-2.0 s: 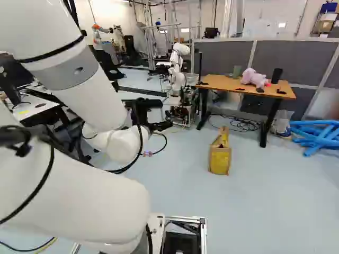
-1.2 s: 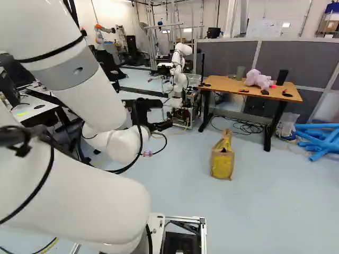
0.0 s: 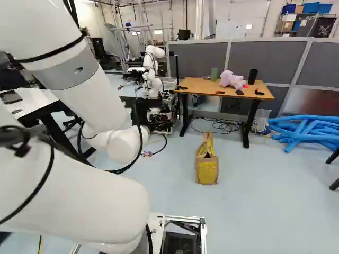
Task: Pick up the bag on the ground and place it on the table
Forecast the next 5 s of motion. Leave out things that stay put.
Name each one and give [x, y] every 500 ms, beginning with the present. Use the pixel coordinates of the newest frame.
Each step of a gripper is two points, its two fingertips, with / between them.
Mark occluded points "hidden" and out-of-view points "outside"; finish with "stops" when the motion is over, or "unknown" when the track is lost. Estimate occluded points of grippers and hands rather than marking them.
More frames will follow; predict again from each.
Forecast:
burlap tote bag with yellow print: [207, 161] [197, 162] [184, 166] [180, 173] [177, 179] [176, 185] stops
black two-finger gripper: [132, 122]/[172, 123] [132, 122]/[172, 123] [132, 122]/[172, 123] [132, 122]/[172, 123] [133, 122]/[172, 123] [133, 121]/[172, 122] [136, 118]/[173, 118] [139, 116]/[174, 117] [141, 116]/[174, 117] [143, 117]/[175, 118] [145, 120]/[176, 120]

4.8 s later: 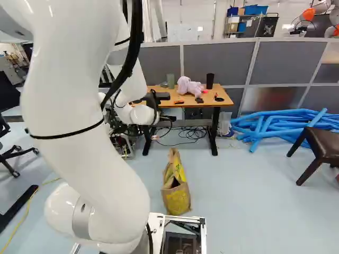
black two-finger gripper: [145, 118]/[175, 119] [147, 122]/[176, 123] [148, 128]/[176, 128] [150, 134]/[176, 134] [151, 139]/[177, 139] [153, 144]/[177, 144] [154, 148]/[178, 147] [155, 152]/[179, 150] [156, 156]/[179, 153] [157, 160]/[180, 156] [158, 163]/[180, 159]

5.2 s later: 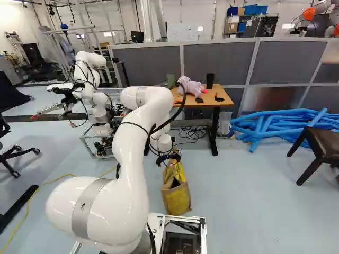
black two-finger gripper: [158, 164]/[180, 160] [159, 167]/[180, 163] [160, 170]/[180, 166] [161, 173]/[180, 169] [163, 175]/[179, 172] [169, 177]/[172, 176] [169, 177]/[172, 177] [169, 176]/[172, 175] [169, 173]/[171, 173] [169, 171]/[171, 170] [168, 168]/[170, 168]

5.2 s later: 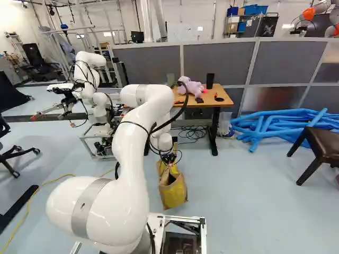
burlap tote bag with yellow print: [172, 179] [172, 179] [171, 179] [169, 179] [168, 179] [167, 179] [166, 178] [166, 177] [165, 176] [165, 174] [165, 172]
black two-finger gripper: [168, 167]/[170, 167] [168, 166]/[170, 165] [167, 164]/[169, 164] [166, 163]/[168, 163] [166, 162]/[168, 161] [165, 161]/[167, 160] [165, 160]/[167, 159] [164, 158]/[166, 158] [164, 156]/[166, 156] [165, 153]/[167, 153] [166, 150]/[168, 150]

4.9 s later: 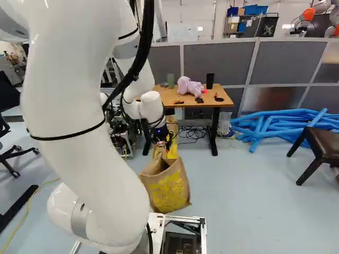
burlap tote bag with yellow print: [165, 173] [166, 168] [166, 159] [161, 152] [154, 149] [149, 145] [146, 140] [146, 133] [148, 127] [149, 121] [148, 116]
black two-finger gripper: [166, 151]/[168, 151] [168, 147]/[170, 146] [168, 138]/[170, 138] [165, 132]/[167, 132] [160, 128]/[163, 127] [158, 122]/[160, 122] [156, 116]/[159, 115] [156, 107]/[159, 107] [157, 99]/[160, 99] [158, 90]/[161, 90] [157, 82]/[160, 82]

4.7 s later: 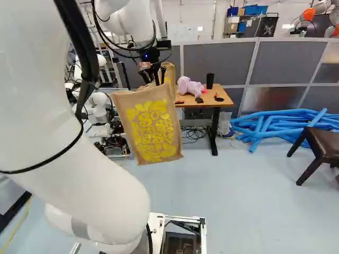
burlap tote bag with yellow print: [149, 119] [147, 115] stops
black two-finger gripper: [158, 86]/[161, 86] [157, 80]/[160, 79] [156, 76]/[159, 75] stops

